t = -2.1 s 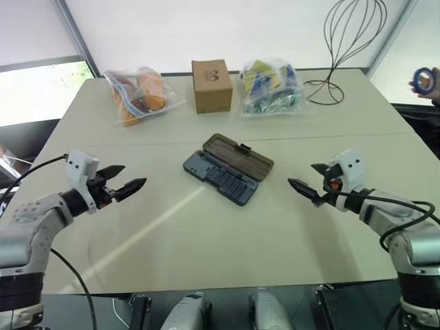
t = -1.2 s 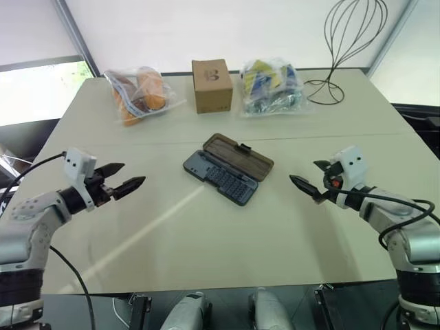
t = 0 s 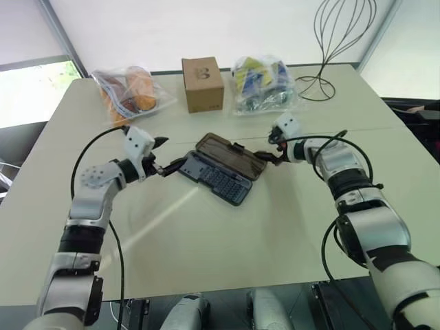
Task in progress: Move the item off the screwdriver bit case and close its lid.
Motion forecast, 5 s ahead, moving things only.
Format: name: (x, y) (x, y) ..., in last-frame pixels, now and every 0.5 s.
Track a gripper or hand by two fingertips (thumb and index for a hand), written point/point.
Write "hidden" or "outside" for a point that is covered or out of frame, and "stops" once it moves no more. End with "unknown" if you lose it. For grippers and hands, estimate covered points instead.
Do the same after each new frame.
screwdriver bit case with tinted lid: (222, 168) (221, 169) (227, 178) (239, 204) (239, 208) (239, 211) stops
left gripper: (168, 138)/(188, 158) (164, 135)/(186, 153) (165, 143)/(185, 162) (168, 173)/(182, 198) (169, 175)/(184, 200) (170, 177)/(185, 201) (175, 183)/(188, 206) (192, 206)/(198, 217) (206, 223)/(207, 226) (211, 221)/(211, 225) (211, 223)/(211, 226)
right gripper: (265, 140)/(253, 154) (258, 153)/(252, 160) (259, 161)/(258, 166) (261, 171)/(261, 175) (257, 167)/(259, 180) (254, 164)/(258, 186) (255, 158)/(257, 188) (266, 151)/(258, 177) (273, 148)/(259, 172) (266, 164)/(260, 188) (259, 175)/(257, 188)
human hand: (412, 111)/(406, 111) outside outside (409, 98)/(403, 92) outside outside outside outside outside outside outside

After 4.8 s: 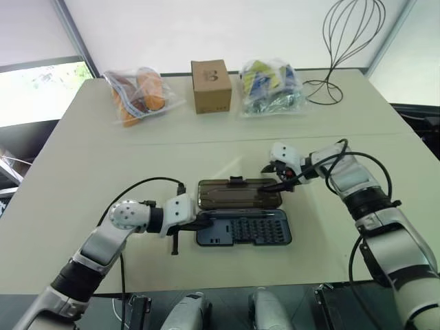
screwdriver bit case with tinted lid: (243, 212) (239, 214) (238, 210) (235, 204) (232, 199) (230, 195) (234, 204) (236, 210) stops
left gripper: (212, 221)/(213, 224) (208, 226)/(209, 229) (205, 227)/(205, 230) (183, 168)/(183, 171) (189, 158)/(188, 161) (202, 166)/(201, 168) (203, 165)/(202, 168) (206, 122)/(206, 124) (230, 159)/(230, 162) (238, 188)/(236, 191) (237, 191)/(235, 193)
right gripper: (261, 172)/(257, 190) (257, 180)/(257, 186) (259, 172)/(259, 176) (258, 167)/(259, 171) (257, 164)/(257, 167) (256, 155)/(253, 169) (267, 159)/(259, 183) (255, 183)/(243, 221) (230, 228)/(231, 237) (231, 223)/(232, 231) (228, 225)/(229, 233)

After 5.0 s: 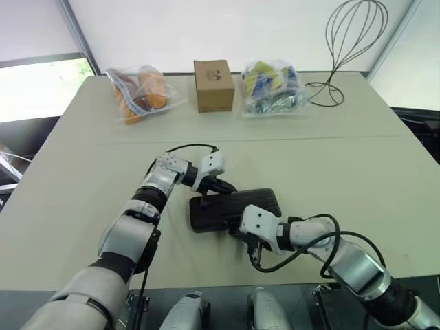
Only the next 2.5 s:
left gripper: (237, 191)/(235, 193) (235, 194)/(232, 197) (241, 194)/(238, 197) (240, 195)/(238, 197) (239, 195)/(237, 198) (229, 177)/(228, 179)
right gripper: (228, 225)/(229, 233) (224, 230)/(225, 235) (229, 229)/(230, 234) (232, 229)/(233, 234) (234, 228)/(236, 234) (247, 230)/(247, 235)

